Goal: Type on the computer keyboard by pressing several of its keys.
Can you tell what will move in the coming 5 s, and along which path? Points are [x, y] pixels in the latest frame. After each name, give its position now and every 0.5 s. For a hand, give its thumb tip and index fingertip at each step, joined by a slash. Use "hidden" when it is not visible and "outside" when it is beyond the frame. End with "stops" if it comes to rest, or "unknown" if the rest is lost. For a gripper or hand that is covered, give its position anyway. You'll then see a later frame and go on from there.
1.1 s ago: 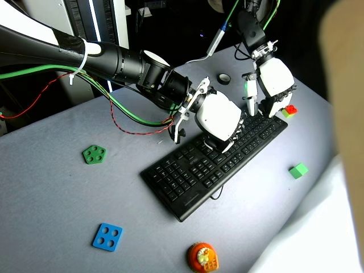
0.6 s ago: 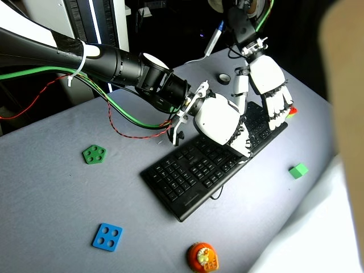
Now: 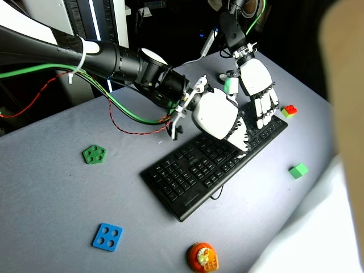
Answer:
left white robot hand: [234, 121]/[247, 141] [231, 120]/[242, 140] [228, 120]/[237, 139] [225, 120]/[231, 138] [225, 120]/[231, 139] [225, 120]/[231, 139] [225, 120]/[230, 139] [225, 121]/[231, 141] [225, 123]/[231, 143] [225, 124]/[231, 145] [222, 126]/[228, 148]
right white robot hand: [231, 109]/[260, 127] [233, 111]/[260, 127] [234, 113]/[260, 127] [236, 115]/[259, 127] [236, 115]/[260, 127] [236, 115]/[260, 127] [236, 115]/[261, 127] [237, 116]/[264, 128] [237, 117]/[267, 129] [237, 118]/[269, 129] [233, 118]/[265, 127]

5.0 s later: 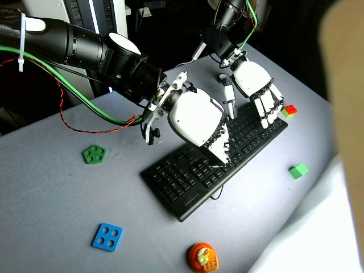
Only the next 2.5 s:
left white robot hand: [222, 126]/[228, 148] [219, 127]/[225, 150] [217, 128]/[223, 151] [214, 129]/[221, 152] [213, 130]/[219, 152] [208, 131]/[215, 148]
right white robot hand: [233, 118]/[265, 127] [235, 119]/[268, 128] [232, 120]/[268, 129] [229, 121]/[267, 130] [231, 117]/[267, 128] [231, 110]/[256, 124]

